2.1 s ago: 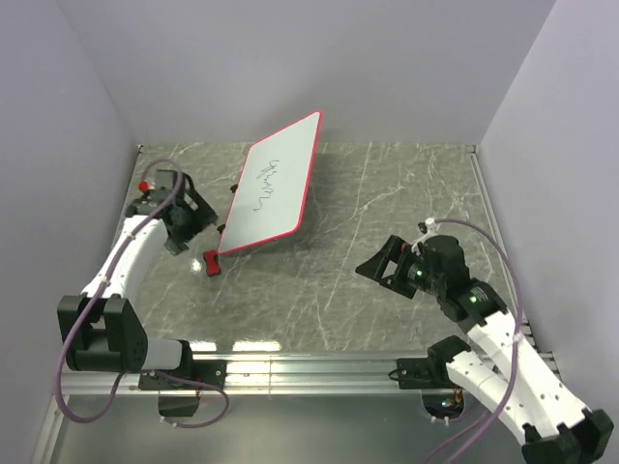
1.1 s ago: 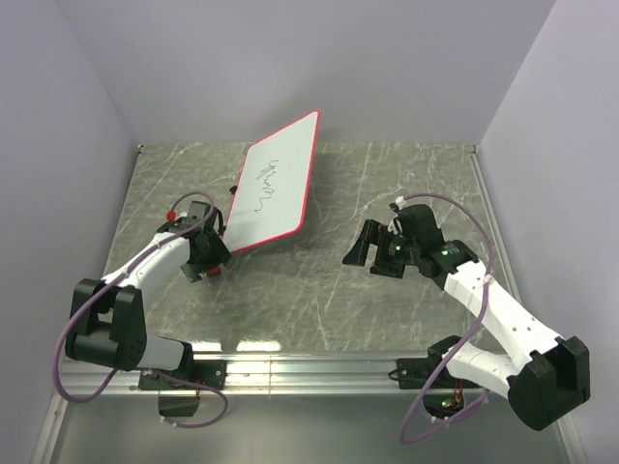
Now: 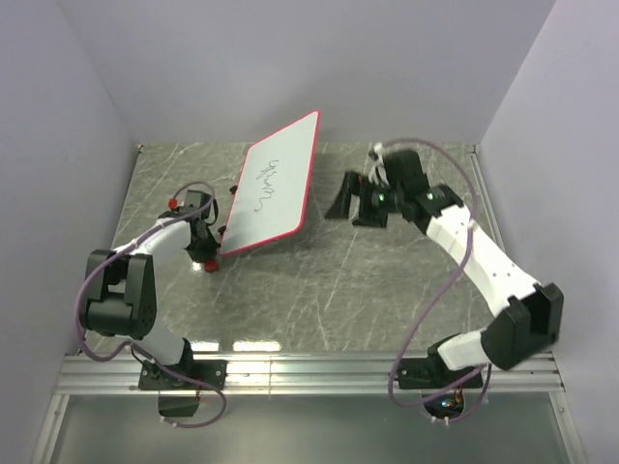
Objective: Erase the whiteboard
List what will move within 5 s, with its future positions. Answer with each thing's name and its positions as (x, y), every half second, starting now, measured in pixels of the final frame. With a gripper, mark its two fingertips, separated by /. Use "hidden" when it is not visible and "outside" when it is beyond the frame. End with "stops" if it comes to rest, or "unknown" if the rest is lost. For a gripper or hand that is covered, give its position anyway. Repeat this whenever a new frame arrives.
red eraser: (209, 260) (210, 200) (252, 185) (280, 192) (263, 200) (281, 193) (290, 189) (284, 185) (277, 182) (259, 187) (261, 181)
robot's left gripper: (209, 257)/(209, 257) (205, 195)/(206, 195) (264, 185)/(265, 184) (286, 190)/(287, 189) (252, 208)/(252, 207) (280, 200)/(281, 199) (288, 191)/(289, 191) (254, 204)/(254, 204) (285, 182)/(285, 182) (249, 196)/(250, 196) (272, 176)/(273, 176)
robot's right gripper: (327, 216)/(353, 223) (299, 178)/(320, 187) (293, 187)/(298, 189) (294, 189)/(294, 189) (295, 188)/(295, 188) (297, 188)/(298, 188) stops

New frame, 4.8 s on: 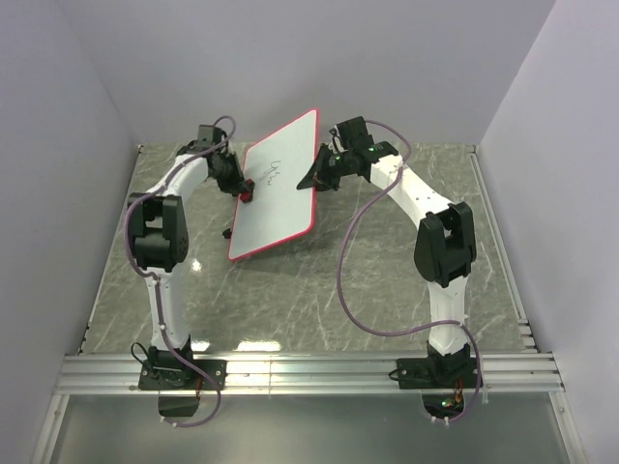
red eraser: (247, 190) (283, 167) (256, 175) (269, 165) (282, 159) (259, 168) (241, 184) (190, 204) (180, 231) (187, 231) (192, 230)
robot's left gripper: (251, 191)/(252, 191) (292, 166)/(293, 166) (255, 179)/(255, 178) (268, 168)/(268, 168) (291, 160)/(291, 160) (257, 172)/(258, 172) (243, 183)/(244, 183) (192, 205)/(192, 205) (178, 233)/(184, 229) (164, 231)/(190, 214) (177, 173)/(202, 155)
robot's right gripper: (299, 189)/(300, 189) (301, 191)/(301, 191) (300, 190)/(300, 190) (300, 191)/(301, 191) (302, 192)/(302, 192) (301, 193)/(301, 193) (300, 193)/(300, 193) (292, 196)/(308, 202) (299, 194)/(321, 199) (319, 206)/(344, 210) (335, 200)/(360, 204)

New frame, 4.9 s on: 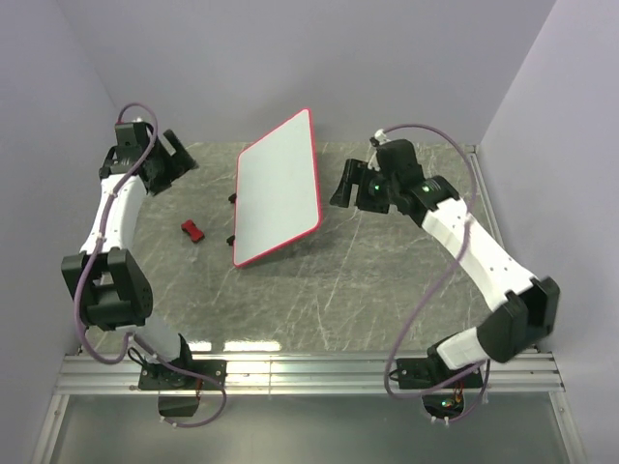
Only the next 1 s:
robot's left gripper: (172, 182)/(197, 164) (217, 143)/(243, 131) unknown

